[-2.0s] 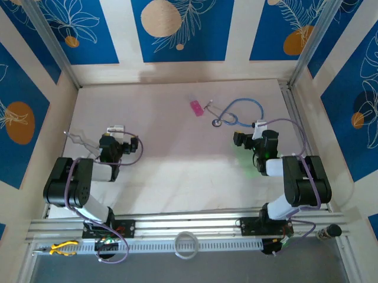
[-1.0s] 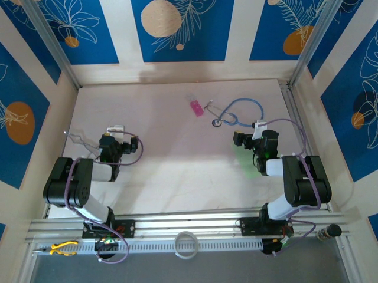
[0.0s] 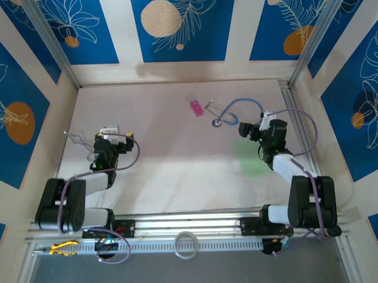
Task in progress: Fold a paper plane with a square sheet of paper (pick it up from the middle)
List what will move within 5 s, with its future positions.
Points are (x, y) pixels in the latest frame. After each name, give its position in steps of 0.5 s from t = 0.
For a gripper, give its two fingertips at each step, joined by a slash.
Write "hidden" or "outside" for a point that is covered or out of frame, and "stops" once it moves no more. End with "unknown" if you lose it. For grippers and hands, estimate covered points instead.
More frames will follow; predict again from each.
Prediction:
light green square paper: (259, 154) (259, 154) (259, 154) (249, 156) (232, 161) (213, 169) (213, 169) (205, 170) (191, 173) (185, 175) (185, 175)
robot's left gripper: (107, 133)/(128, 133) (100, 136)/(120, 128) (109, 150)/(126, 140) (118, 150)/(134, 141) (125, 154)/(140, 146) (129, 157)/(143, 149) (135, 156)/(148, 148) (138, 156)/(151, 149) (143, 158)/(157, 152) (160, 163)/(174, 162) (178, 166)/(193, 168)
robot's right gripper: (244, 124)/(263, 125) (255, 131)/(265, 143) (245, 141)/(254, 152) (233, 144)/(244, 155) (213, 152)/(224, 162) (198, 145)/(210, 154) (203, 156)/(216, 160) (198, 155)/(210, 163) (184, 155)/(193, 167) (196, 145)/(207, 157) (216, 153)/(228, 165)

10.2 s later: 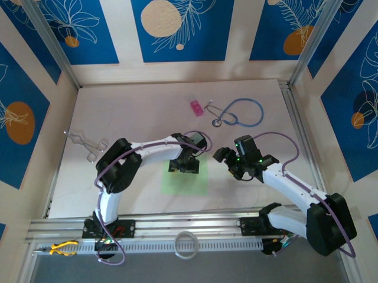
light green square paper: (185, 175) (184, 174) (182, 174) (192, 165) (199, 161) (198, 165) (195, 166) (193, 166) stops
robot's left gripper: (177, 171)/(192, 172) (178, 171)/(191, 172) (180, 170)/(186, 171) (187, 161)/(194, 161) (192, 159)/(196, 156) (189, 166)/(194, 164) (184, 164)/(192, 162) (177, 163)/(187, 161) stops
robot's right gripper: (216, 158)/(229, 170) (216, 158)/(229, 170) (217, 158)/(229, 170) (220, 154)/(233, 166) (215, 147)/(224, 156) (208, 155)/(217, 163) (205, 157)/(215, 164) (203, 160)/(213, 167) stops

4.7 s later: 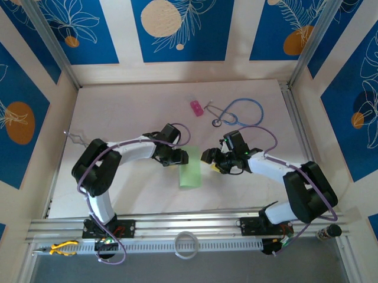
robot's left gripper: (175, 164)/(185, 163) (175, 164)/(185, 163) (175, 164)/(185, 163) (175, 164)/(186, 164) (174, 164)/(186, 164) (174, 164)/(186, 164) (174, 165)/(186, 164) (174, 165)/(186, 164) (175, 163)/(187, 163) (178, 154)/(183, 153) (186, 162)/(187, 162)
robot's right gripper: (202, 160)/(212, 166) (203, 160)/(212, 166) (203, 161)/(213, 167) (204, 161)/(214, 168) (204, 161)/(214, 168) (204, 165)/(211, 169) (201, 163)/(201, 163) (196, 162)/(196, 163) (195, 164)/(196, 164) (198, 161)/(199, 161) (198, 161)/(198, 161)

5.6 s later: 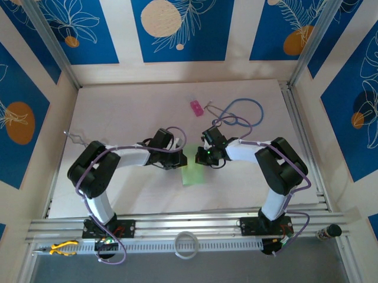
robot's left gripper: (186, 164)/(187, 164) (183, 169)/(184, 168) (187, 166)/(188, 165) (185, 173)/(186, 173) (185, 170)/(186, 169) (185, 178)/(187, 178) (183, 180)/(185, 179) (187, 178)/(189, 177) (182, 186)/(184, 186) (184, 165)/(186, 164) (184, 163)/(186, 162)

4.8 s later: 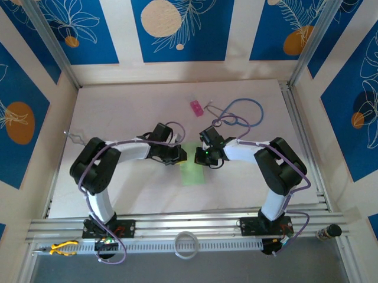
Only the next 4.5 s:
robot's left gripper: (185, 161)/(187, 160) (183, 163)/(185, 163) (186, 154)/(187, 154) (185, 158)/(185, 158) (183, 153)/(184, 153) (183, 154)/(183, 153) (184, 150)/(185, 150) (184, 150)/(184, 150) (179, 144)/(179, 144) (177, 142)/(177, 141)

